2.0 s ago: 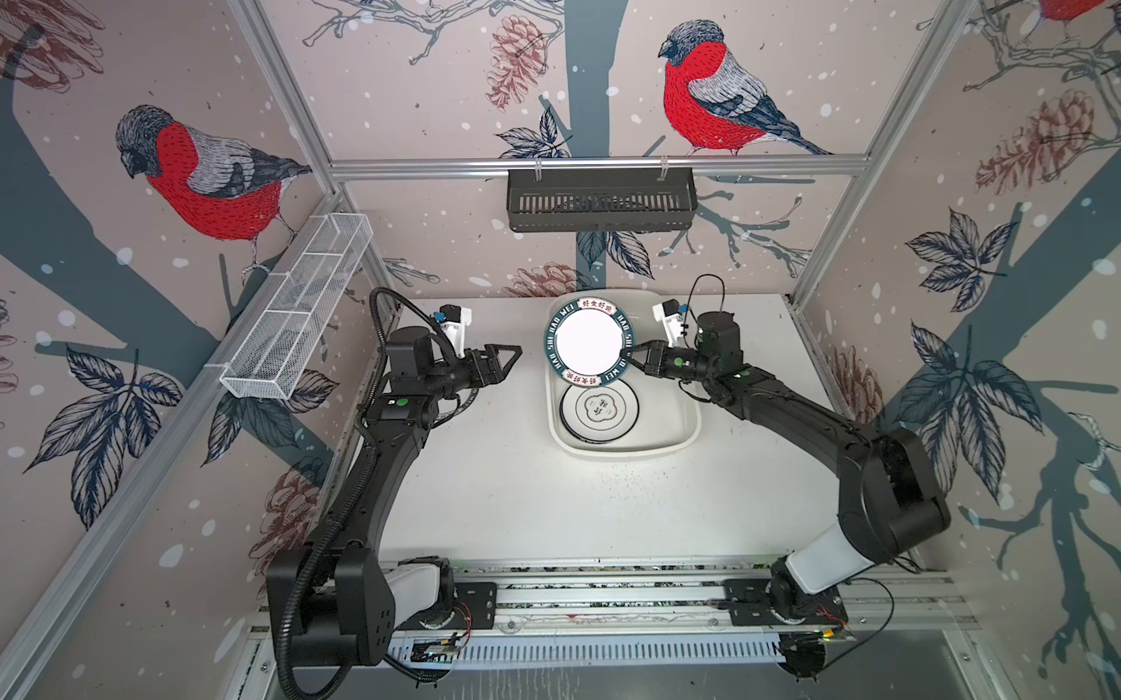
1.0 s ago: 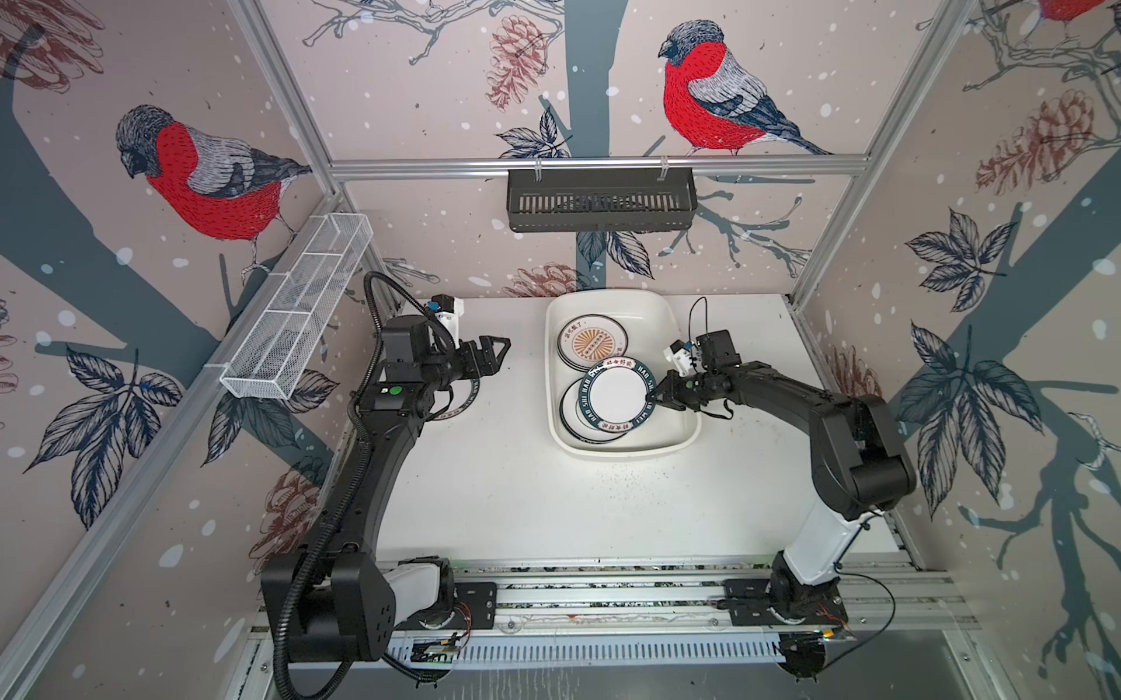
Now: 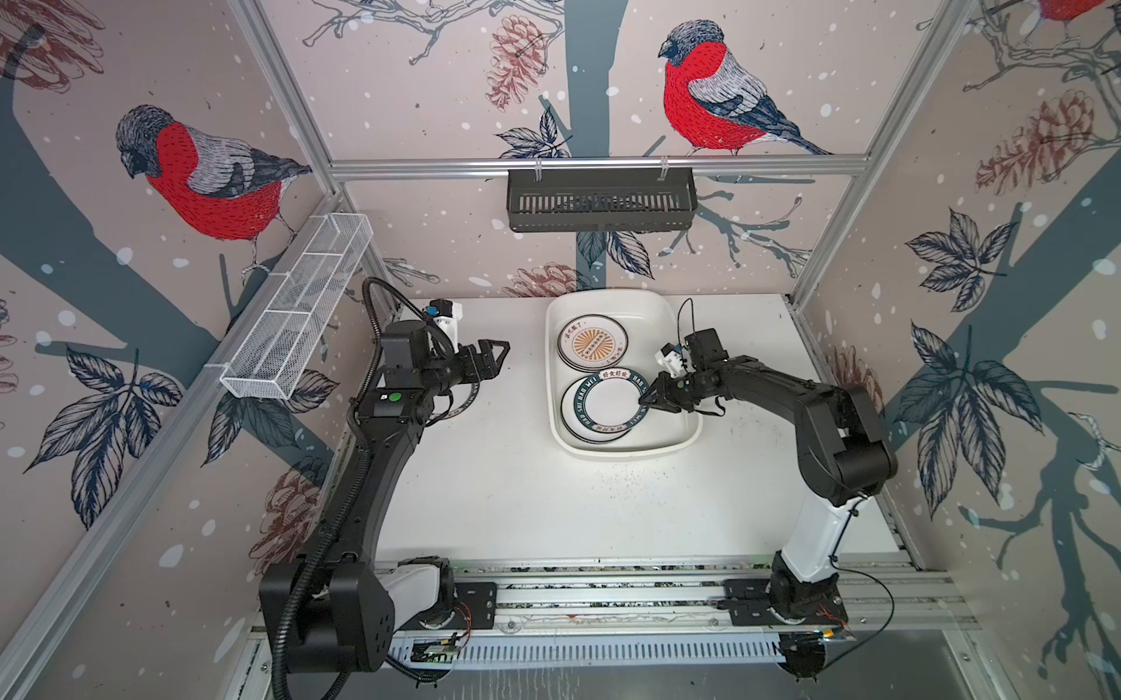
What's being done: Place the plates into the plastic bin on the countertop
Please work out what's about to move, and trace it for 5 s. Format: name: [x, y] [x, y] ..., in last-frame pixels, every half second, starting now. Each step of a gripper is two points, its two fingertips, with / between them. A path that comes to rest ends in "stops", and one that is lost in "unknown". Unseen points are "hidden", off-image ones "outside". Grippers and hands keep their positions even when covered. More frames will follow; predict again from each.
left gripper: [510, 343]/[506, 352] [497, 348]/[496, 358] [471, 358]/[473, 370] [452, 372]/[455, 386] [440, 383]/[445, 396] [432, 386]/[437, 398] [427, 388]/[432, 400] [428, 385]/[433, 398] [429, 379]/[433, 392] stops

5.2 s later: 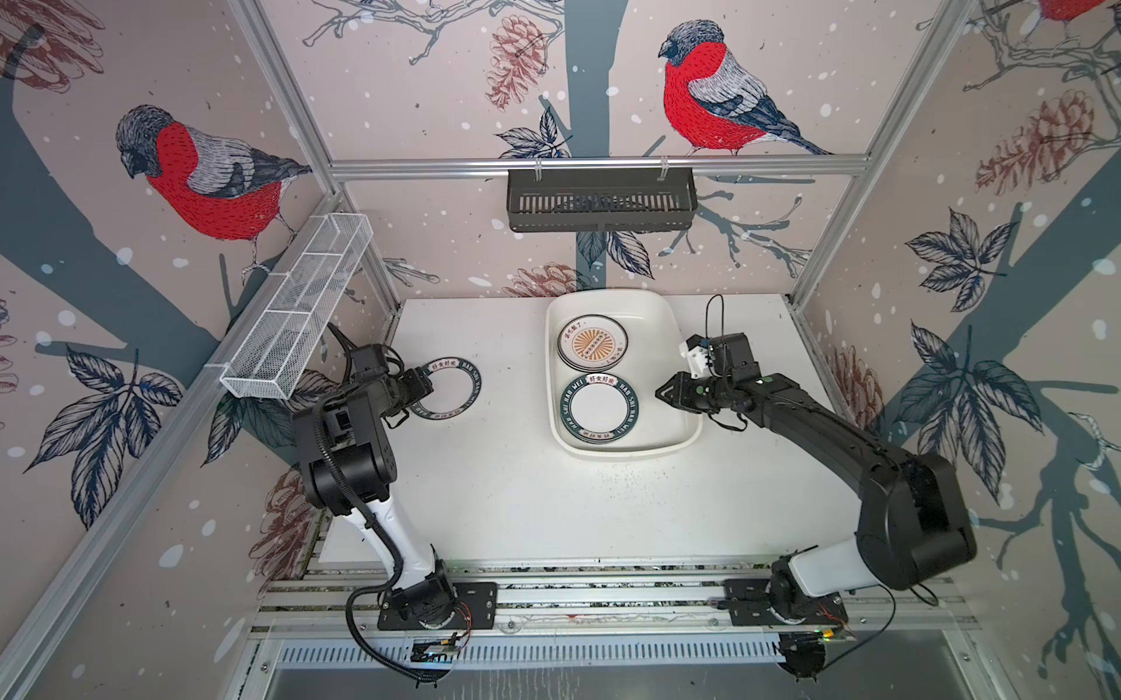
white plate with green rim: [447, 389] [452, 387] [459, 383] [466, 381] [471, 379] [475, 378] stops
left gripper: [431, 374]/[434, 389] [436, 376]/[440, 390] [440, 376]/[445, 387] [444, 377]/[449, 387] [446, 379]/[451, 387] [447, 384]/[452, 391] stops

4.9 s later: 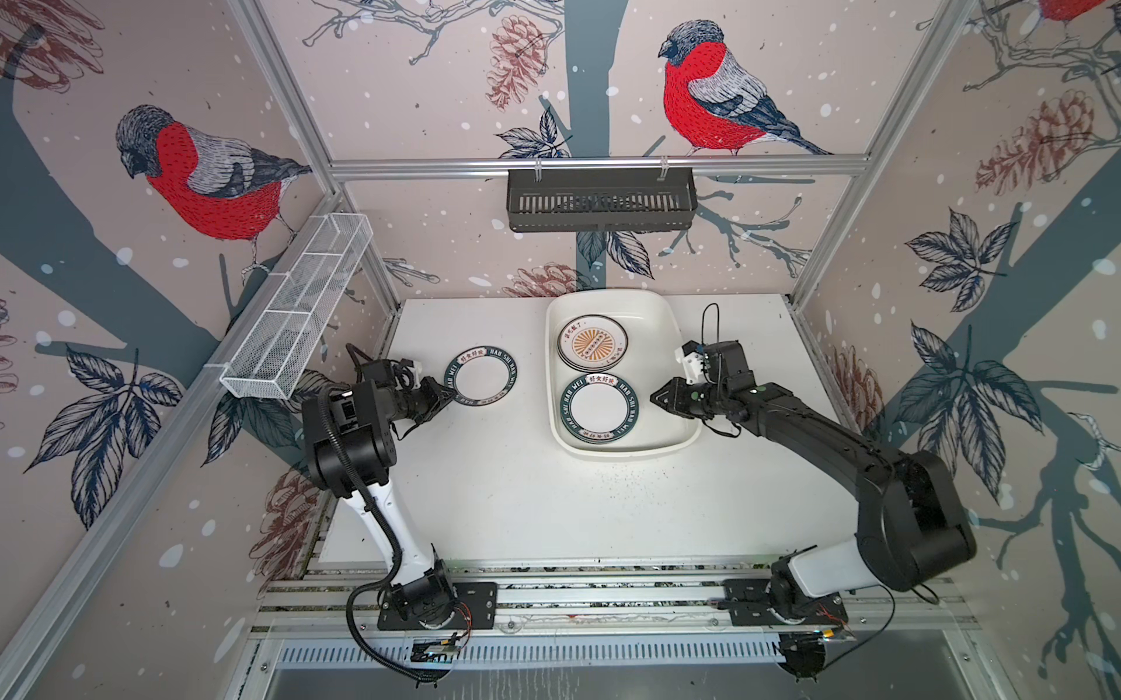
white plate with green rim: [480, 376] [487, 378] [485, 375] [484, 366] [488, 357] [501, 349] [518, 343] [544, 344] [557, 348] [562, 351] [577, 349]
left gripper: [454, 387]/[457, 392] [459, 385]/[459, 390] [457, 384]/[457, 387] [456, 377]/[456, 380] [459, 371]/[459, 374] [471, 361]/[471, 364] [487, 352]/[487, 355] [509, 349]/[509, 352] [520, 347]/[520, 352] stops
right gripper: [650, 395]/[652, 401] [649, 395]/[651, 400] [648, 392]/[649, 397] [646, 390]/[647, 395] [642, 388]/[644, 395] [635, 385]/[637, 392] [614, 376]/[617, 385] [597, 361]/[600, 369] [592, 354]/[596, 363] [594, 354]/[598, 360] [608, 354]/[612, 359]

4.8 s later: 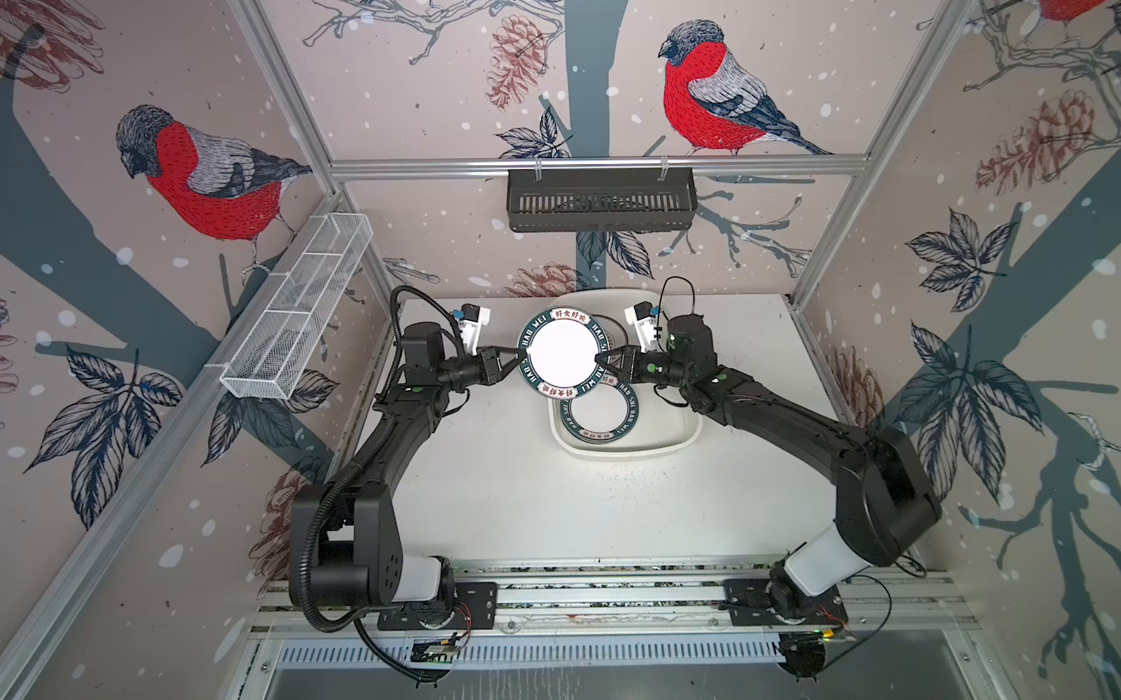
white plate with green rim: [564, 352] [597, 345] [618, 373] [615, 385] [611, 395] [609, 401] [607, 404] stops
left gripper: [526, 350]/[526, 357] [529, 338]/[527, 345] [524, 346]/[520, 355] [524, 358]/[520, 366] [524, 362]/[522, 371] [526, 364]/[522, 371] [527, 367]/[523, 374] [527, 369]/[524, 376] [526, 368]/[523, 375] [518, 364]/[514, 372] [507, 366]/[503, 377]
right gripper: [595, 355]/[599, 360] [627, 352]/[631, 357] [646, 374]/[650, 380] [641, 385]/[645, 390] [636, 394]/[639, 399] [634, 397]/[638, 402] [637, 399]/[641, 405] [639, 400]/[641, 407] [639, 393]/[641, 400] [645, 358]/[648, 365] [663, 331]/[667, 340]

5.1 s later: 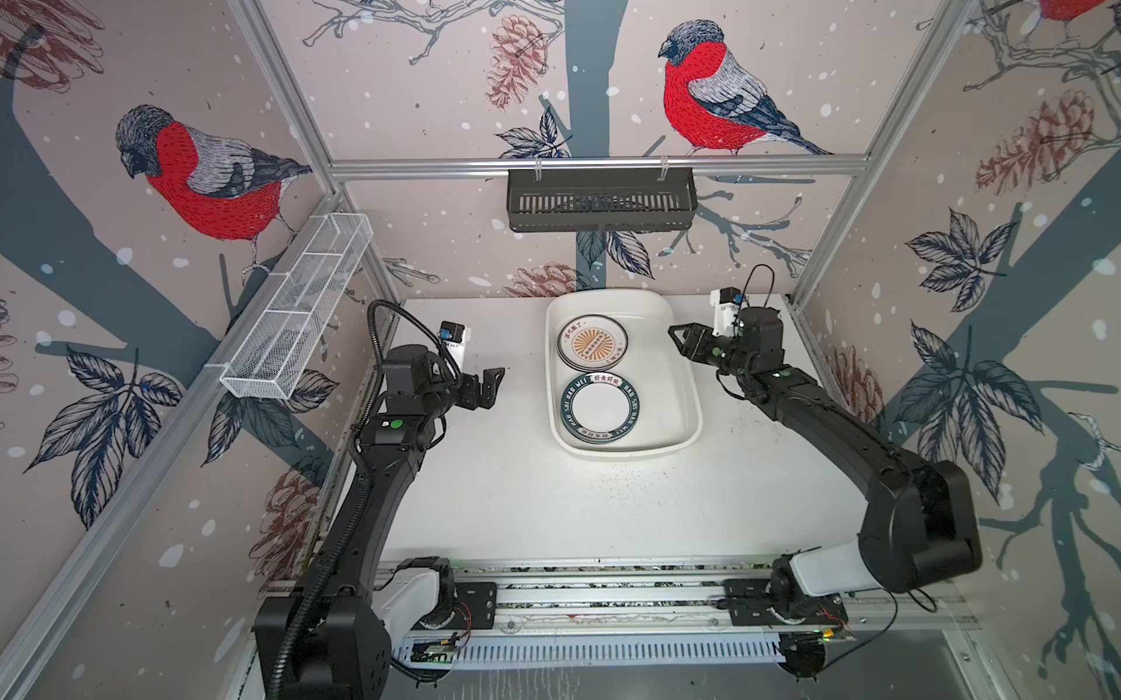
left gripper: [504, 367]/[501, 378] [499, 374]/[496, 385] [489, 381]/[487, 392] [469, 395]/[475, 411] [473, 409]/[476, 422] [475, 402]/[478, 418] [471, 383]/[476, 397] stops
right gripper: [667, 327]/[671, 336] [695, 332]/[699, 343] [729, 339]/[730, 352] [746, 369]/[739, 397] [762, 381]/[750, 413] [764, 399]/[750, 430] [737, 381]/[729, 413] stops

